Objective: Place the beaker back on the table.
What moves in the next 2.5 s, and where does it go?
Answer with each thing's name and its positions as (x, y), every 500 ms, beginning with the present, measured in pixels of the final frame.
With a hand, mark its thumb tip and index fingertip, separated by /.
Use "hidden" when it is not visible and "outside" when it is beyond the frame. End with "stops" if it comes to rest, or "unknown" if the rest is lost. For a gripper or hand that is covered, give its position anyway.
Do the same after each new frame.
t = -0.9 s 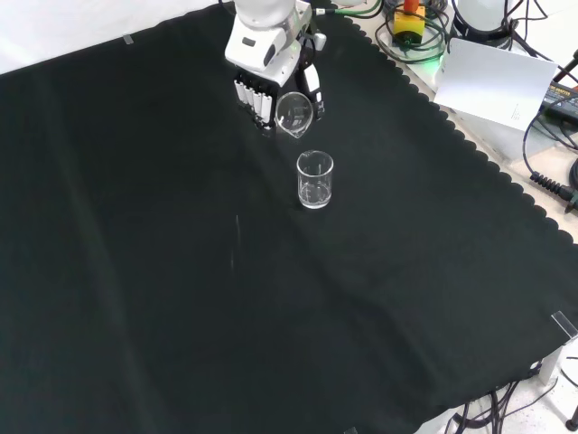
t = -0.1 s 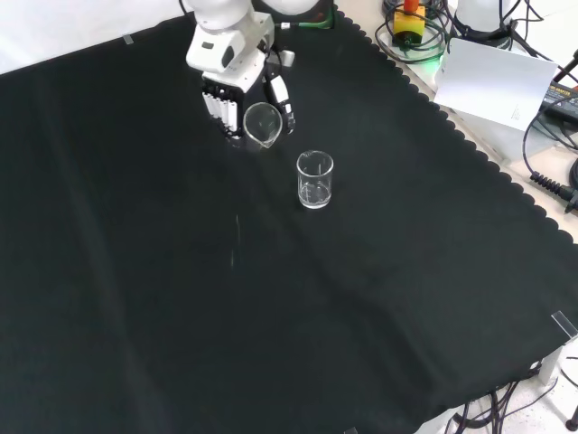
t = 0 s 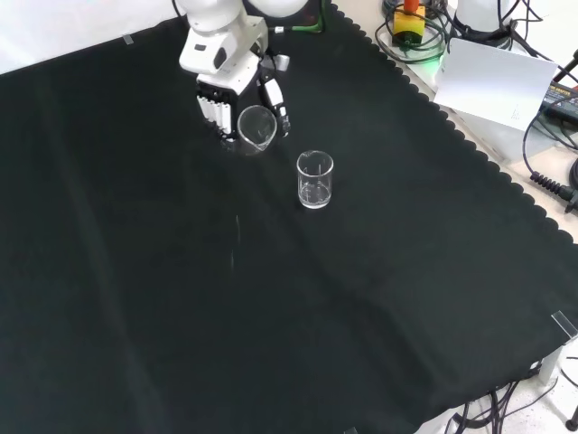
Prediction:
clear glass beaker: (256, 131) (230, 152) (220, 164) (216, 171) (211, 176) (205, 179)
five-fingered robot hand: (284, 132)/(231, 143) (259, 152)/(206, 160) (248, 163)/(197, 172) (244, 171)/(194, 179) (239, 176)/(188, 183) (230, 178)/(181, 183)

